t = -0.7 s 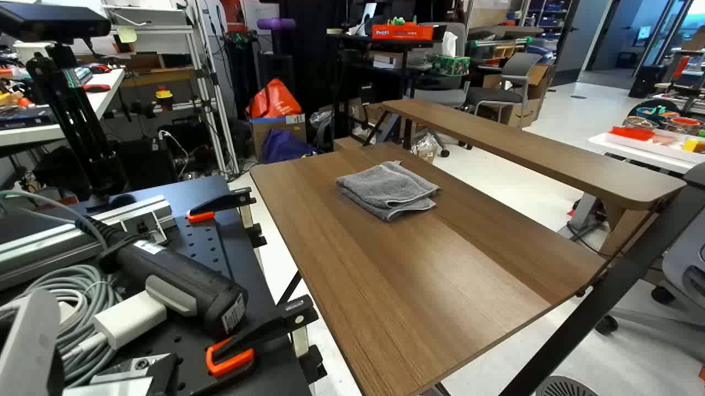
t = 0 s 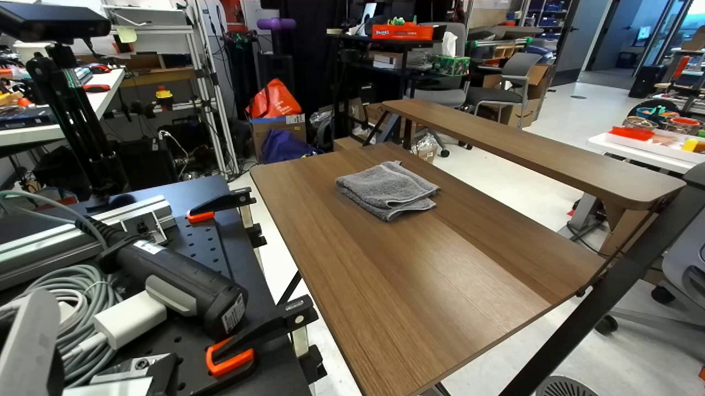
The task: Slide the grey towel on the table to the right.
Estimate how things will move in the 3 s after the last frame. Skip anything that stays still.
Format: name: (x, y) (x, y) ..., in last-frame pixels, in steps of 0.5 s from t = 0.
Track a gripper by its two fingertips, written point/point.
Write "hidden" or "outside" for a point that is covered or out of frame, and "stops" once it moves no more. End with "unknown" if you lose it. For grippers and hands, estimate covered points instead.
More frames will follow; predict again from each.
grey folded towel: (388, 189) (388, 189) (388, 189) (388, 189) (388, 189) (400, 198) (442, 229)
gripper: (275, 6)/outside (316, 100)/(310, 85) (355, 154)/(346, 136) (378, 168)/(369, 151) (387, 186)/(378, 169) (399, 198)/(390, 181) (434, 228)/(431, 205)

